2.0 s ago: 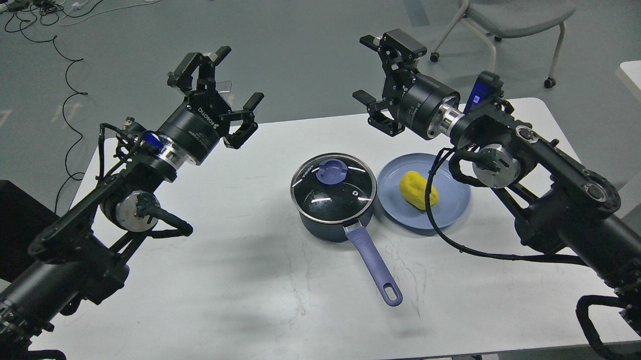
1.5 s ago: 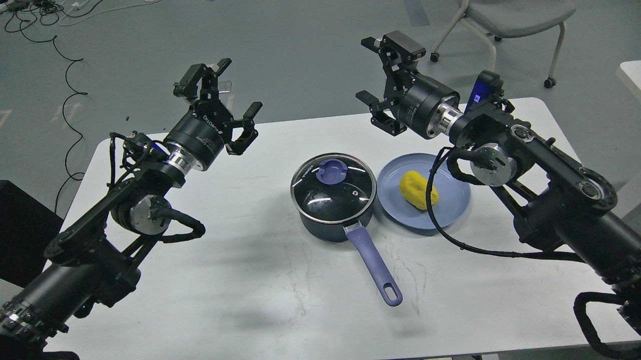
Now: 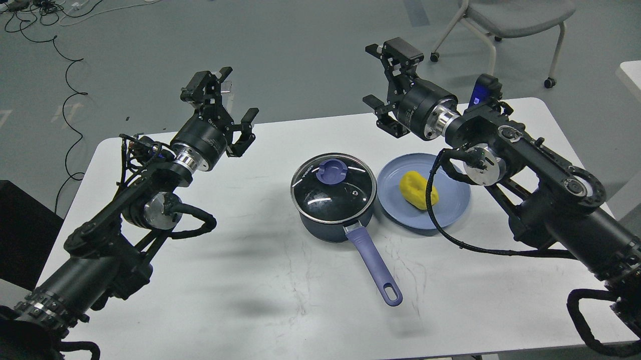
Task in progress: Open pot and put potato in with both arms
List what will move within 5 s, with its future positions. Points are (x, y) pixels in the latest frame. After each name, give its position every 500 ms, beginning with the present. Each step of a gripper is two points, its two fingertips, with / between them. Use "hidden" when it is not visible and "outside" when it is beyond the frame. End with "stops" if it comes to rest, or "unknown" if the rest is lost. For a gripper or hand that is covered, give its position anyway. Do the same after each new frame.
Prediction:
glass lid with blue knob: (334, 187) (334, 187) (334, 187) (334, 187) (334, 187) (334, 187) (334, 187) (334, 187) (332, 184) (322, 167) (312, 151)
robot's left gripper: (228, 67)/(255, 104) (253, 30)/(259, 69) (323, 79)/(292, 75) (345, 152)/(314, 126) (360, 171)/(331, 140) (351, 178)/(323, 149) (357, 183)/(331, 156) (352, 188)/(327, 161) (351, 185)/(334, 167) (346, 180)/(335, 168) (333, 143)/(321, 131)
robot's right gripper: (366, 47)/(362, 94) (377, 46)/(371, 93) (433, 42)/(417, 89) (490, 55)/(469, 100) (510, 63)/(489, 107) (512, 67)/(492, 111) (513, 77)/(494, 120) (513, 84)/(495, 126) (511, 88)/(494, 130) stops

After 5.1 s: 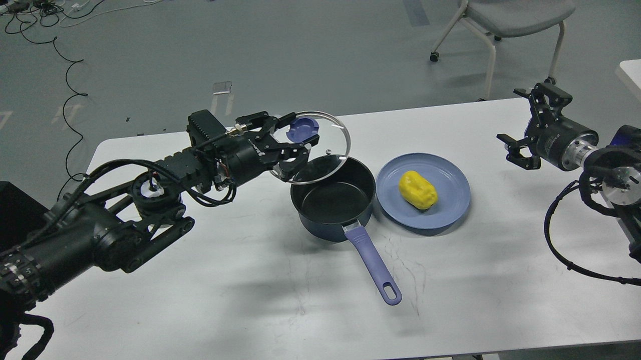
glass lid with blue knob: (311, 148) (247, 180) (228, 203) (219, 220) (218, 225) stops
robot's left gripper: (323, 138)/(311, 126) (245, 166)/(235, 158) (227, 195)/(217, 188) (229, 210)/(218, 201) (229, 220)/(206, 204) (223, 207)/(194, 194) (175, 60)/(173, 90) (165, 46)/(179, 88) stops
robot's right gripper: (514, 90)/(497, 131) (510, 92)/(494, 134) (510, 94)/(494, 135) (509, 96)/(493, 137) (509, 93)/(494, 135) (509, 90)/(495, 132) (448, 86)/(468, 113) (410, 162)/(441, 164) (403, 176)/(432, 175) (406, 188)/(434, 183) (408, 189)/(419, 187)

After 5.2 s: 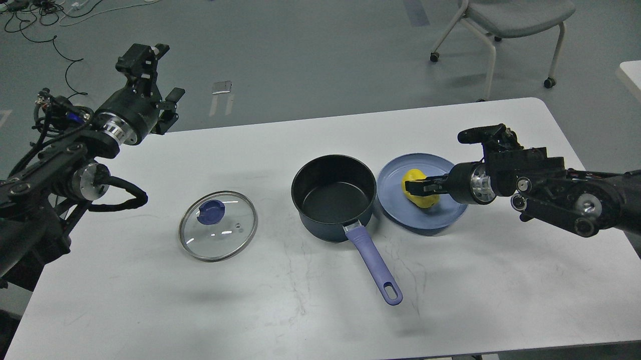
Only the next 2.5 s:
yellow potato: (421, 188) (382, 166) (349, 172) (329, 194) (317, 203) (316, 201)
robot's left gripper: (165, 45)/(181, 85) (169, 43)/(186, 84) (166, 41)/(183, 81) (162, 39)/(180, 80) (167, 27)/(188, 69) (192, 21)/(219, 62)
robot's right gripper: (410, 188)/(419, 186) (377, 151)/(386, 148) (326, 170)/(357, 159) (309, 140)/(342, 139) (352, 3)/(361, 49) (414, 0)/(402, 54)

